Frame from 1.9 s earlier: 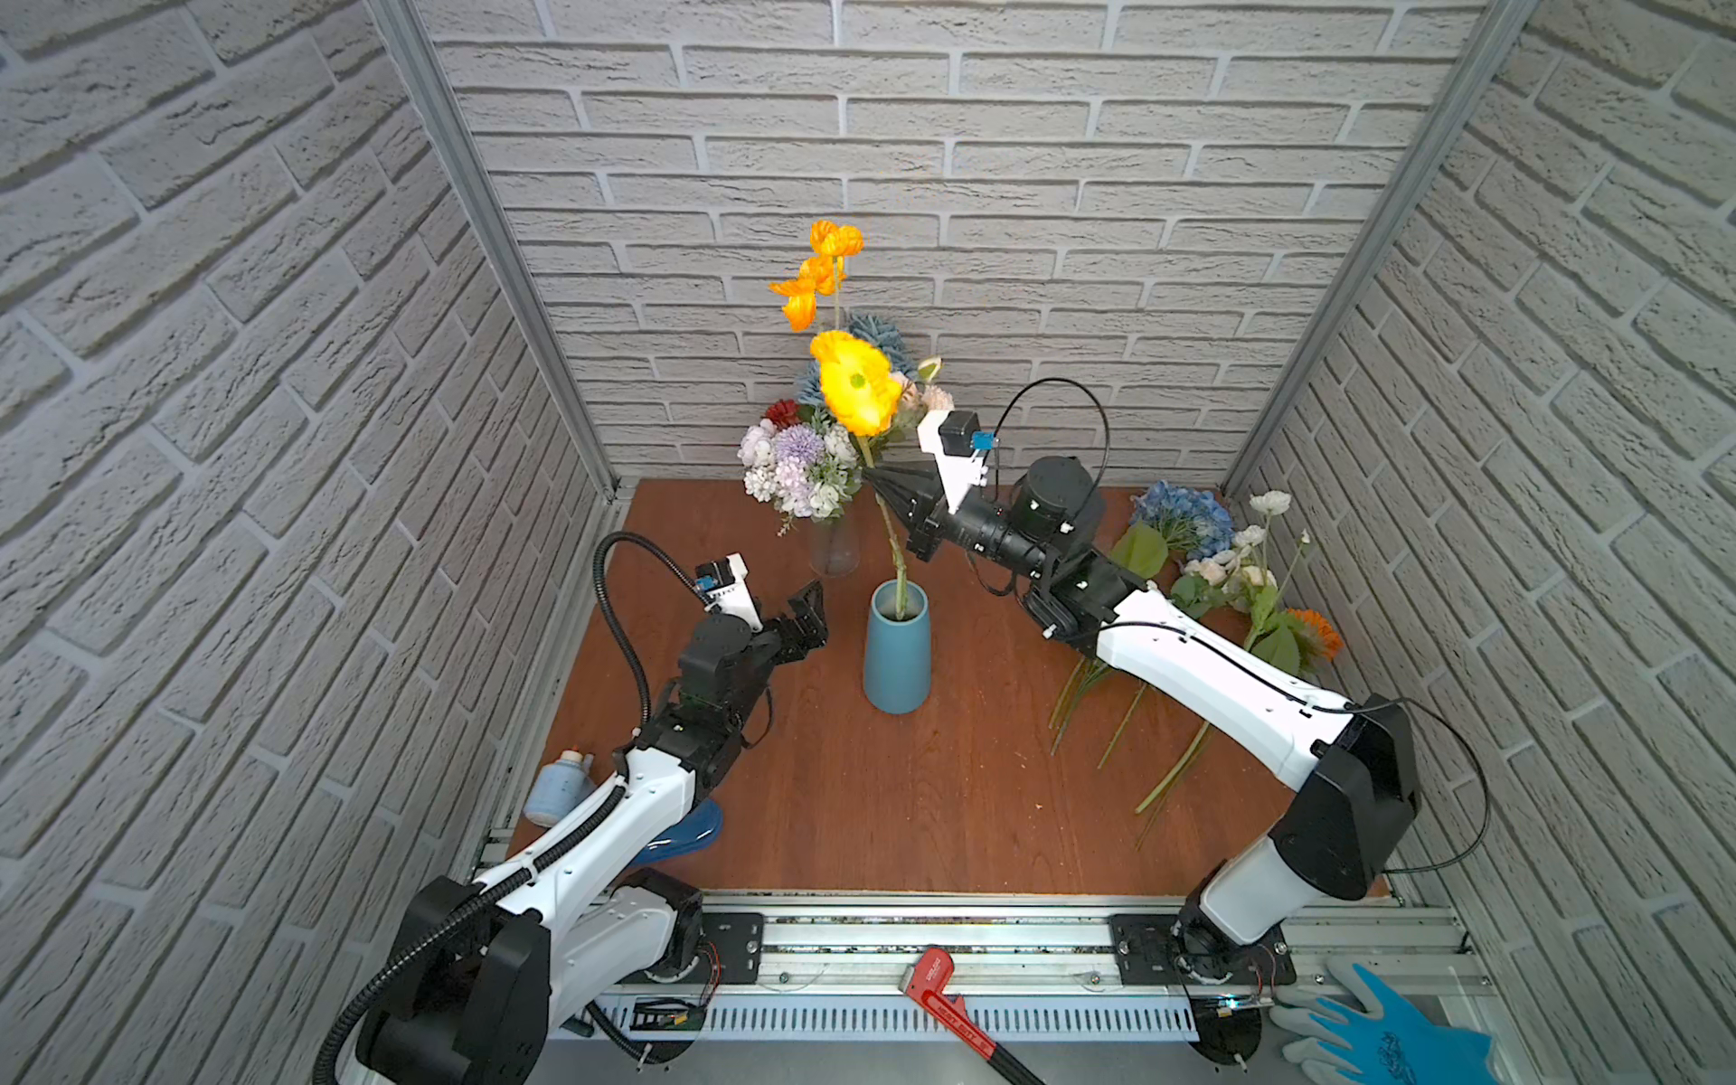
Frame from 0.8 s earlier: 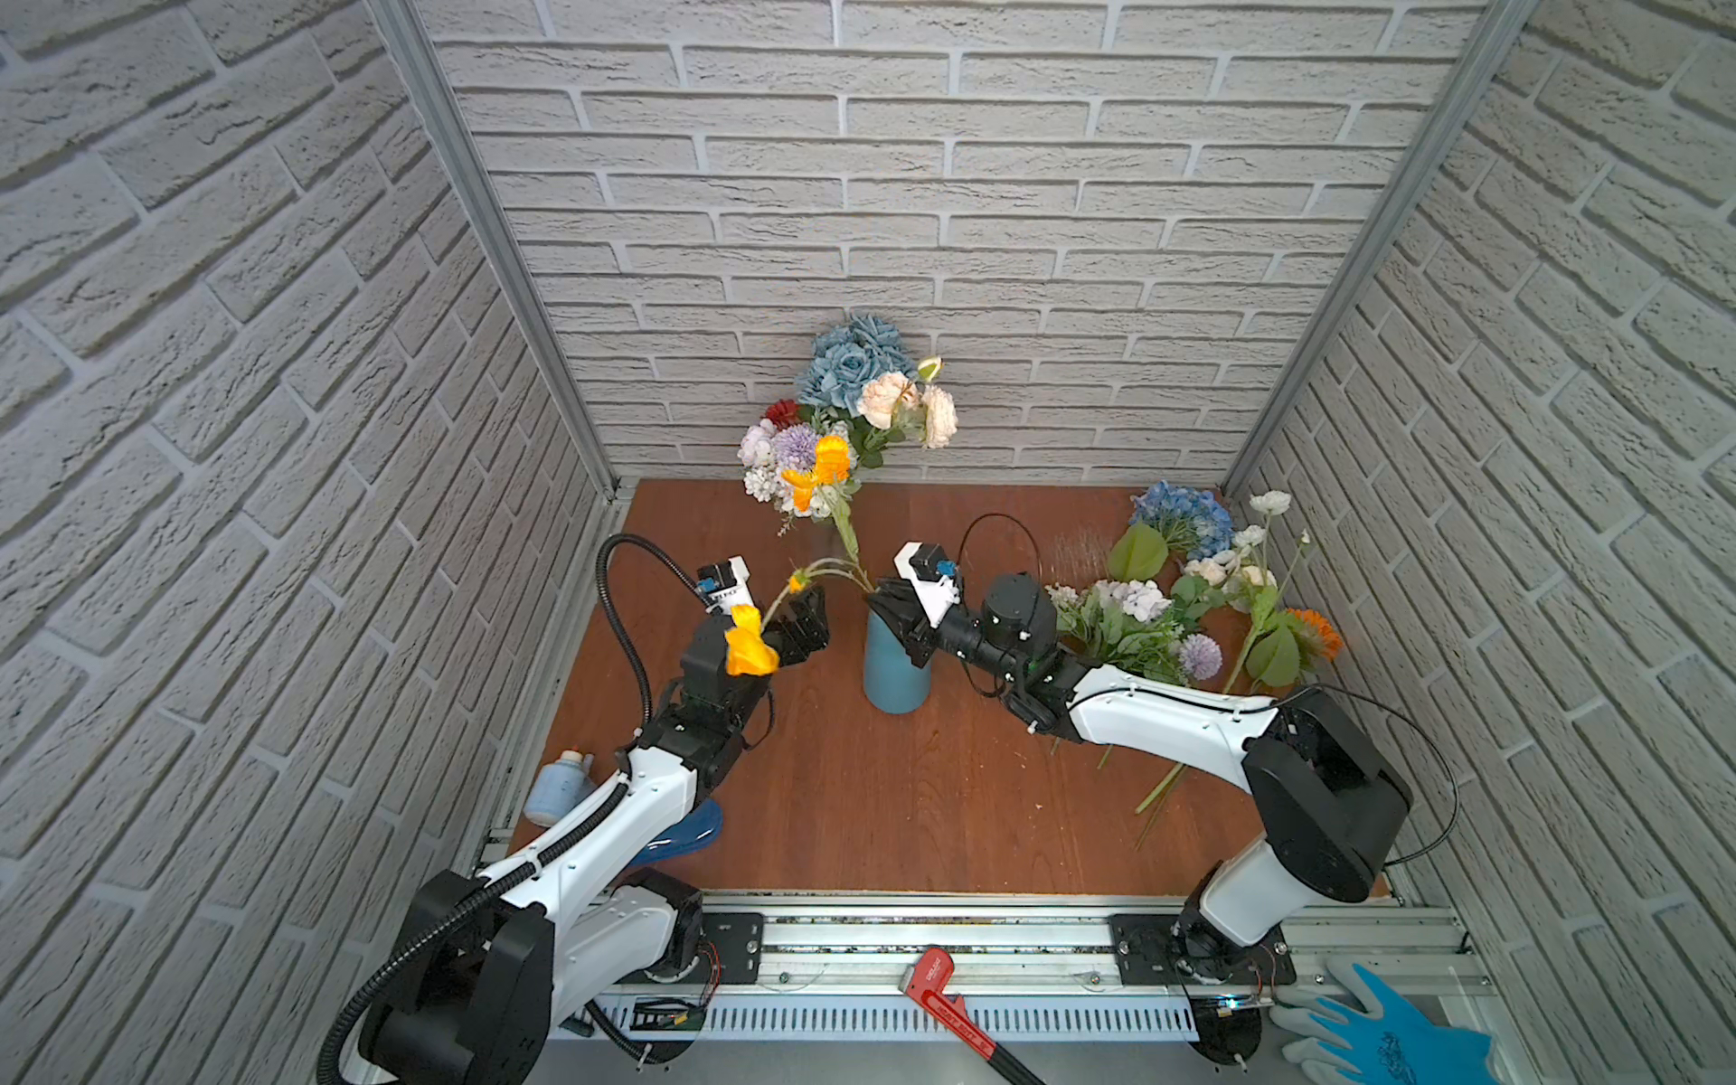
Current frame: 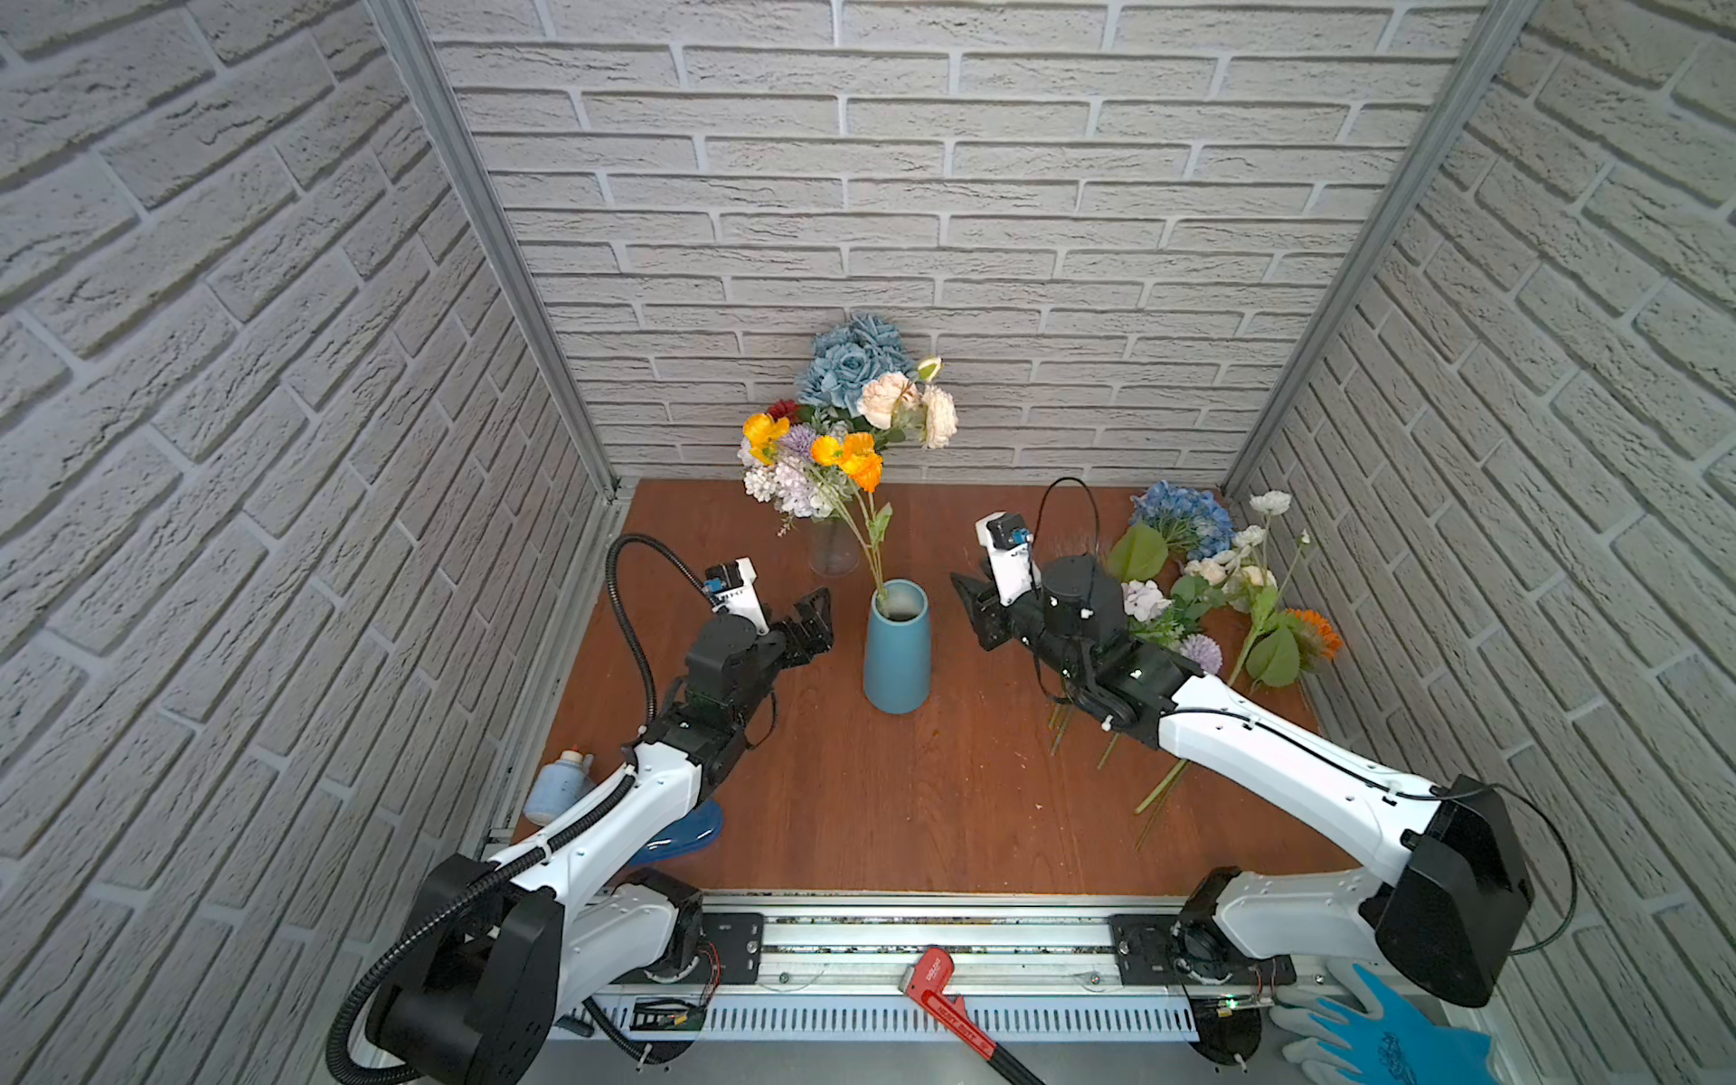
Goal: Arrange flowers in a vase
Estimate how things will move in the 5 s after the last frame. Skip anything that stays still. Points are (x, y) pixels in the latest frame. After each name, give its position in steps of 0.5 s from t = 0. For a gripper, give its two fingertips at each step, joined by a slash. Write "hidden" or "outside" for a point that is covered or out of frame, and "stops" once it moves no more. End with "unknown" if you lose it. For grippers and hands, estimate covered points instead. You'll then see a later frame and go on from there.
pink and lilac flower bunch: (1123, 637) (1120, 636) (1118, 635) (1112, 631) (1095, 624) (1072, 619) (1050, 614) (1036, 610) stops
robot's right gripper: (955, 575)/(981, 561) (1075, 655)/(1110, 662) (1071, 685)/(1094, 694) (1068, 687)/(1086, 694) (1081, 689)/(1085, 690) (1034, 659)/(1039, 660) (1015, 662)/(1047, 665) (1084, 632)/(1115, 642) (1135, 664)/(1160, 677) (1143, 667)/(1164, 678) (1149, 655)/(1157, 660)

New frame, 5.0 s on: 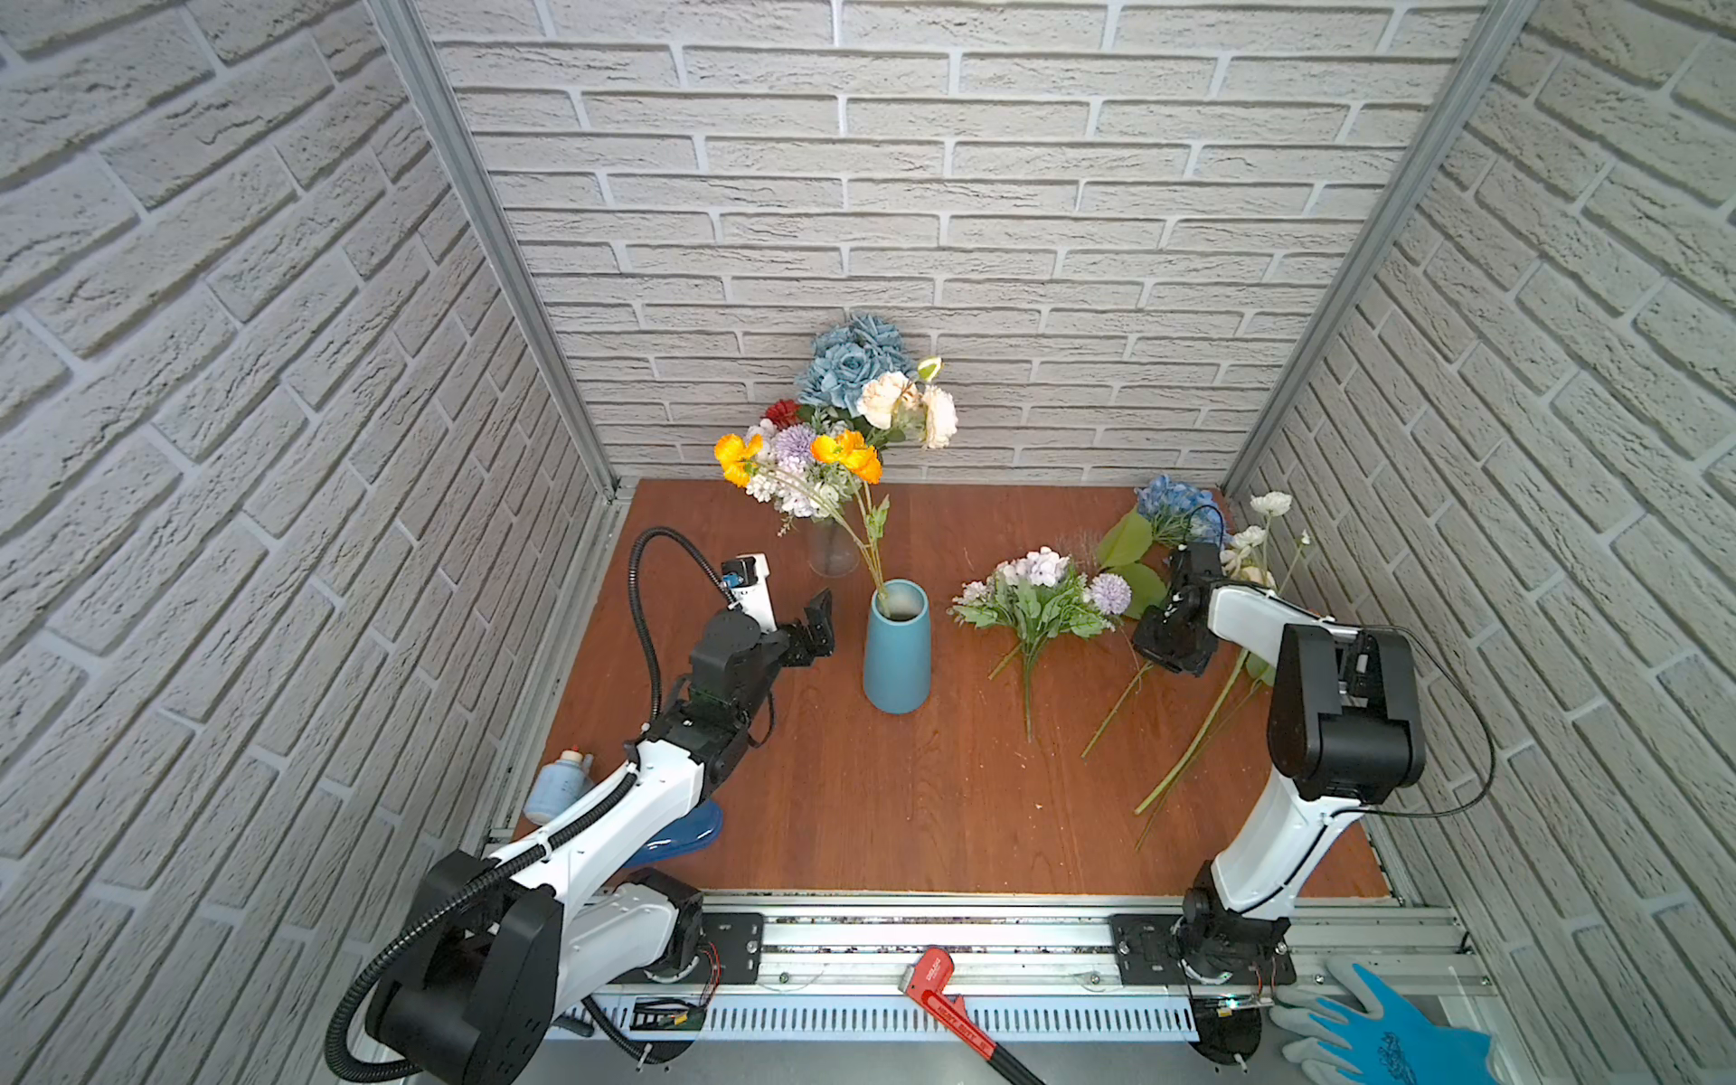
peach rose stem: (1185, 613) (1185, 594) (1174, 531) (1128, 407) (1065, 332) (1019, 323) (979, 331) (950, 356) (922, 399) (907, 448) (903, 483)
robot's left gripper: (764, 596)/(829, 593) (762, 594)/(826, 592) (763, 595)/(827, 591) (767, 598)/(830, 593) (806, 617)/(862, 627) (865, 632)/(917, 669) (876, 603)/(932, 643) stops
robot's right gripper: (1149, 655)/(1157, 660) (1163, 631)/(1167, 633) (1157, 583)/(1161, 585) (1087, 511)/(1090, 512) (1024, 447)/(1026, 445) (955, 449)/(957, 447) (937, 458)/(939, 455) (925, 464)/(927, 462) (901, 506)/(904, 504) (898, 562)/(901, 559) (897, 579)/(900, 577)

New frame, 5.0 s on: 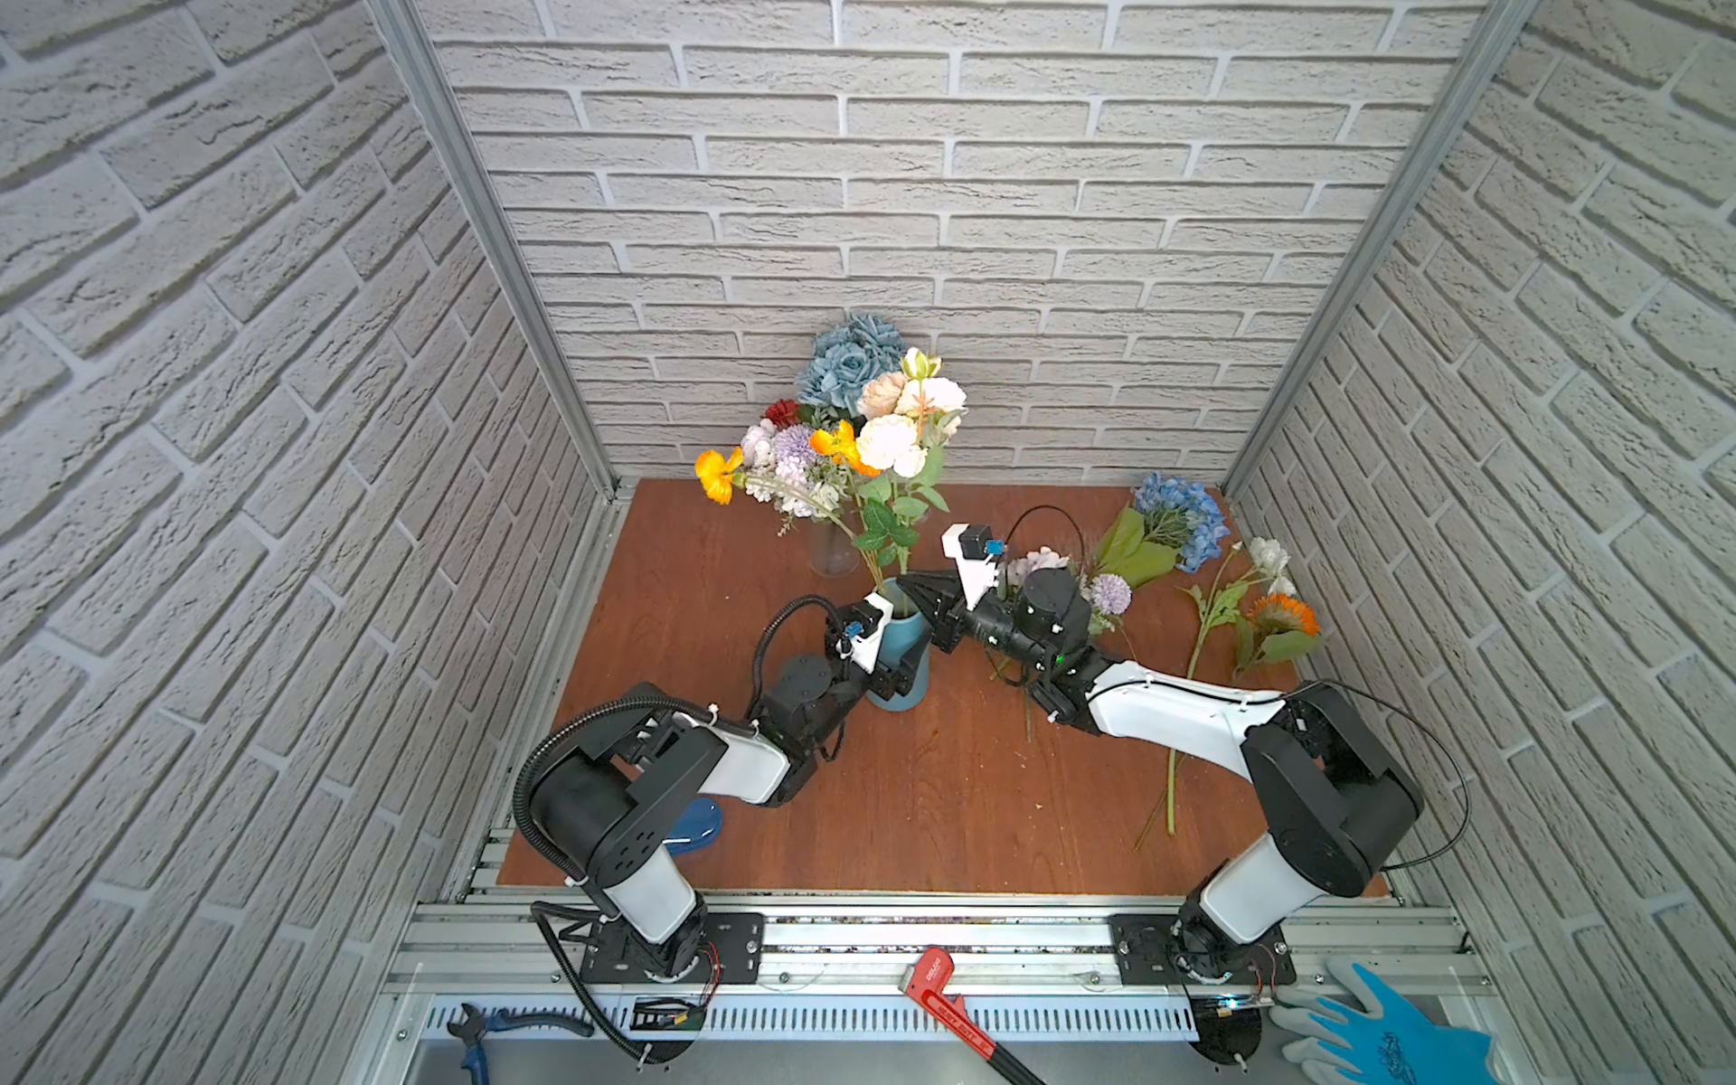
yellow-orange poppy stem: (819, 499) (819, 507) (842, 491) stops
peach rose stem: (903, 483) (922, 486) (952, 504) (960, 505) stops
tall white flower stem: (1215, 646) (1215, 646) (1215, 646) (1215, 646) (1215, 646) (1213, 645) (1209, 644) (1207, 643) (1228, 536) (1206, 385) (1100, 272)
robot's right gripper: (897, 579)/(900, 577) (893, 590)/(909, 574) (943, 606)/(968, 587) (1095, 634)/(1128, 638) (1200, 637)/(1231, 651) (1178, 649)/(1202, 658) (1177, 664)/(1197, 672) (1181, 664)/(1185, 666) (1216, 571)/(1220, 573) (1137, 488)/(1140, 489) (1030, 438)/(1033, 435)

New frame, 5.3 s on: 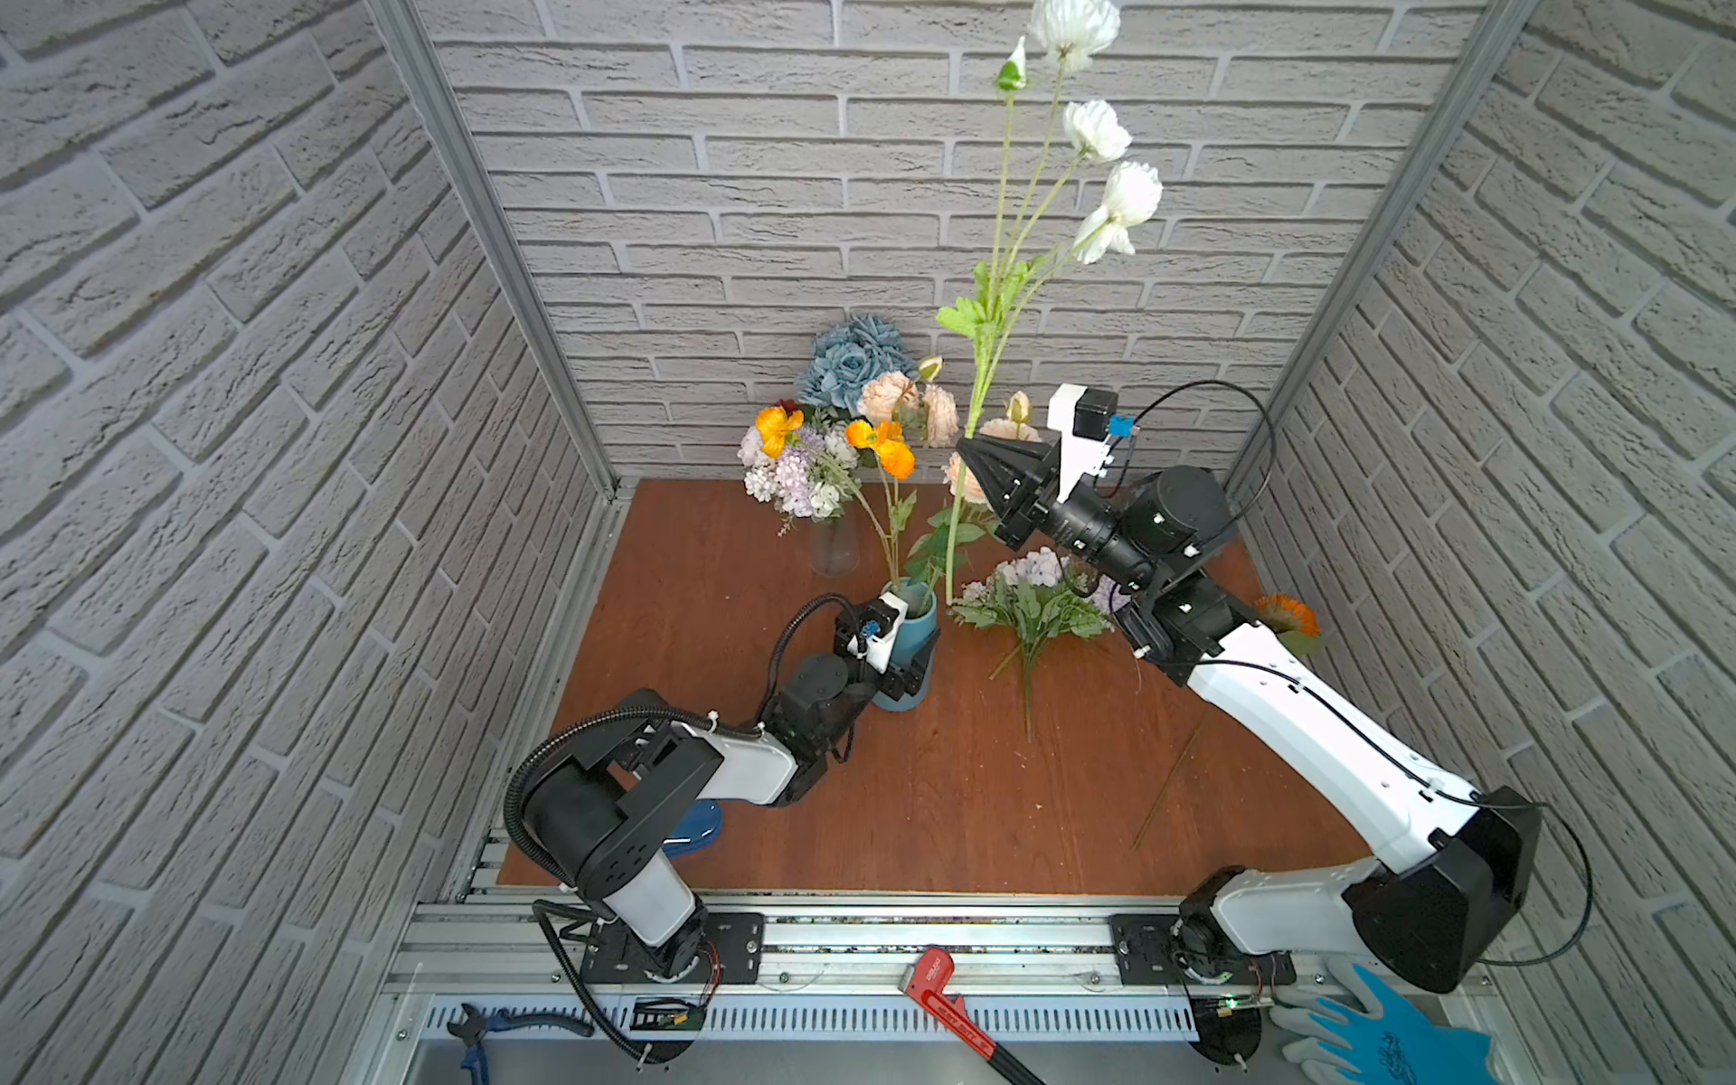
tall white flower stem: (1028, 244) (1017, 246) (961, 334) (929, 418) (915, 449) stops
orange sunflower stem: (1250, 670) (1250, 670) (1250, 670) (1250, 670) (1250, 670) (1250, 670) (1250, 670) (1250, 670) (1250, 670) (1249, 636) (1245, 551)
robot's right gripper: (961, 442)/(963, 439) (942, 434)/(945, 431) (913, 493)/(915, 490) (906, 543)/(909, 540) (902, 580)/(909, 573) (920, 593)/(937, 576) (1016, 613)/(1046, 604) (1175, 652)/(1211, 662) (1210, 690)/(1239, 704) (1209, 696)/(1212, 698) (1216, 595)/(1219, 597)

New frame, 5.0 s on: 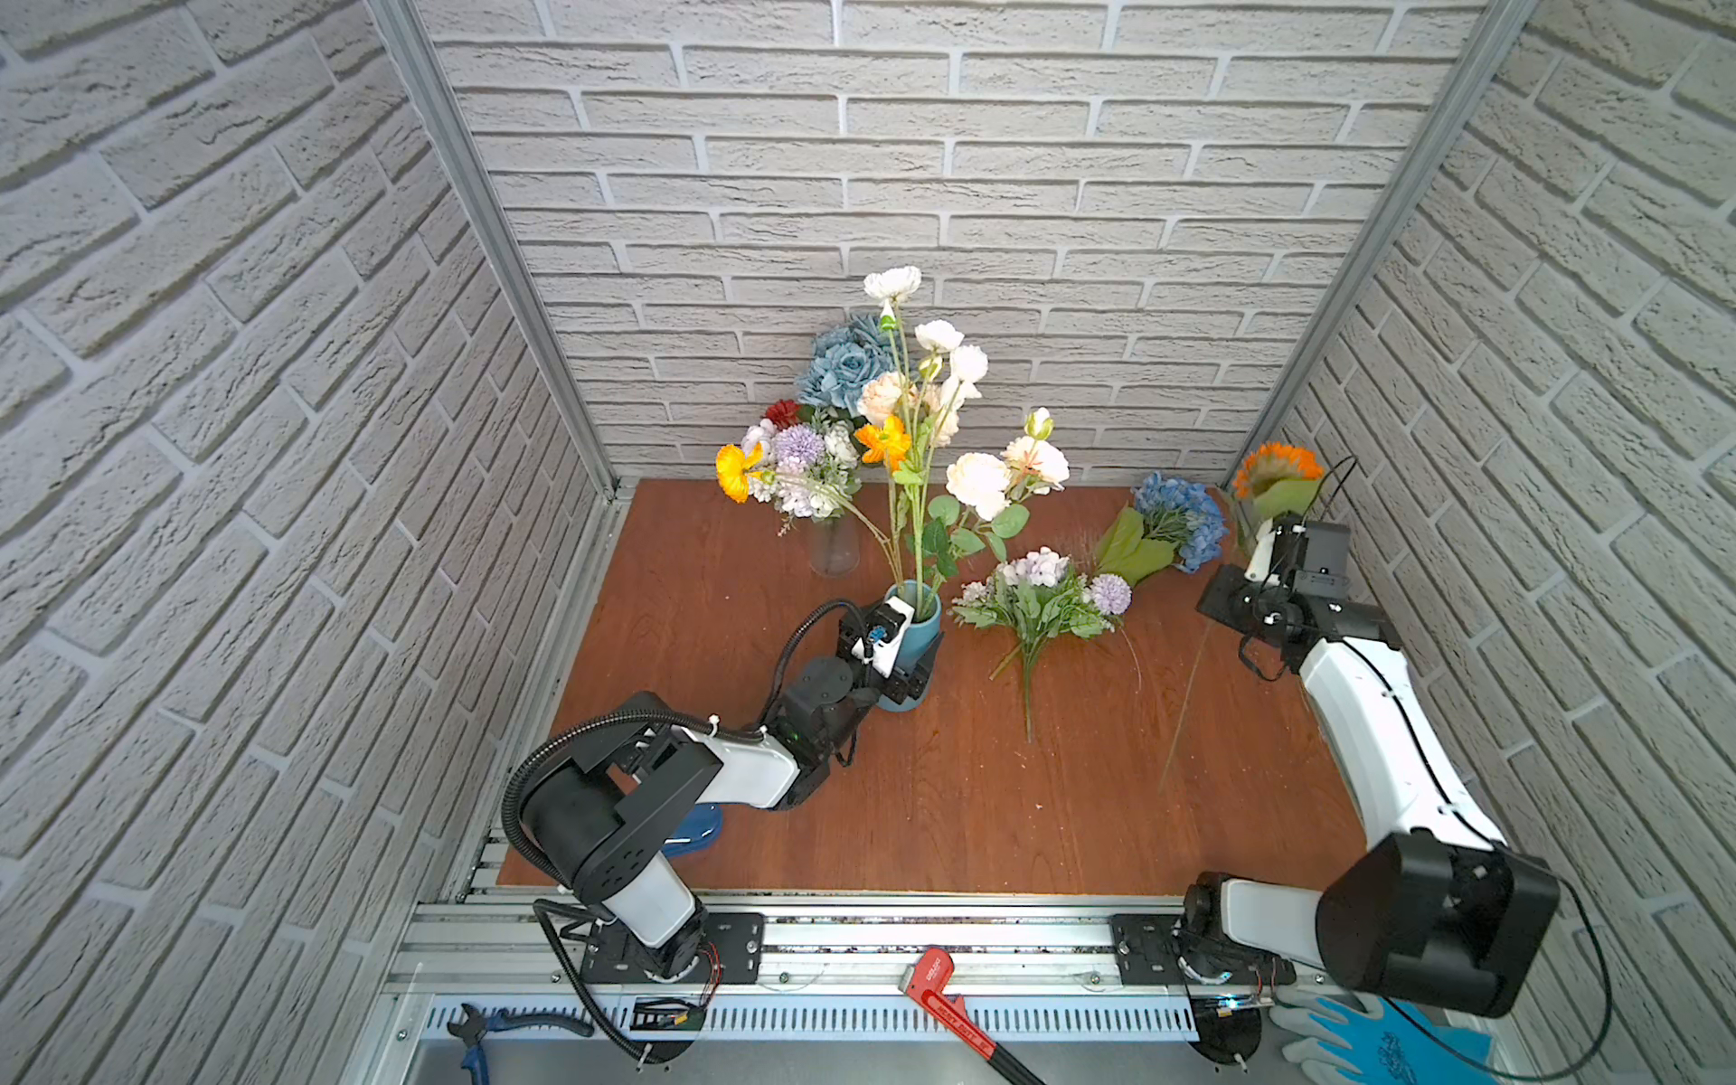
orange sunflower stem: (1245, 551) (1212, 361) (1082, 293) (989, 337) (931, 422) (898, 480) (918, 513) (932, 515) stops
robot's right gripper: (1216, 595)/(1219, 597) (1156, 453)/(1159, 453) (1003, 402)/(1006, 400) (928, 424)/(930, 421) (905, 497)/(908, 495) (891, 551)/(894, 547) (910, 577)/(929, 557) (1026, 567)/(1053, 556) (1035, 650)/(1062, 650) (1020, 670)/(1044, 671) (1028, 669)/(1031, 669)

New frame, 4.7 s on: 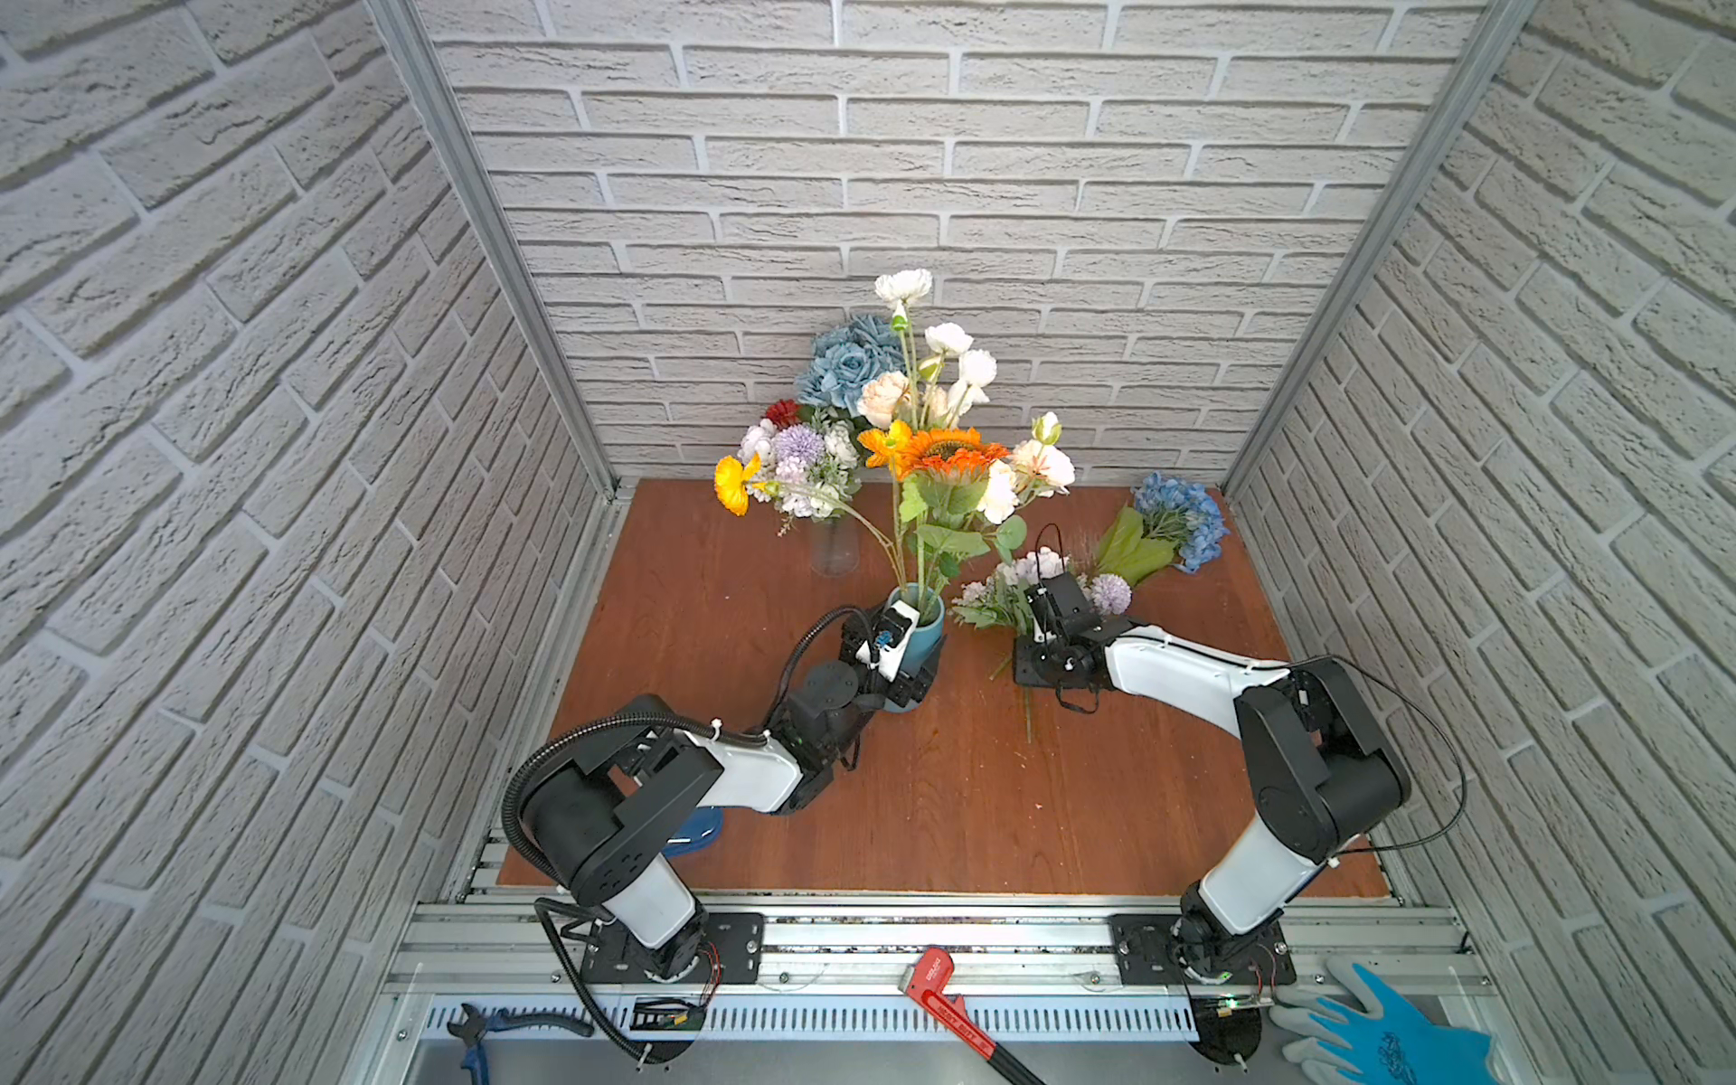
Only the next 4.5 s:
peach rose stem: (995, 515) (995, 515) (964, 530) (936, 545) (922, 556) (909, 567) (901, 573) (887, 572) stops
orange sunflower stem: (944, 510) (944, 510) (909, 514) (881, 518) stops
pink and lilac flower bunch: (1036, 610) (1039, 599) (1080, 521) (1101, 460) (1044, 469) (988, 478) (970, 500) (957, 524) (954, 549) (970, 567)
robot's right gripper: (1018, 667)/(1037, 668) (1034, 662)/(1038, 662) (1063, 604)/(1066, 605) (1093, 542)/(1096, 541) (1071, 535)/(1073, 533) (943, 553)/(945, 551) (925, 575)/(927, 573) (920, 590)/(922, 588) (917, 607)/(923, 601) (936, 635)/(951, 623)

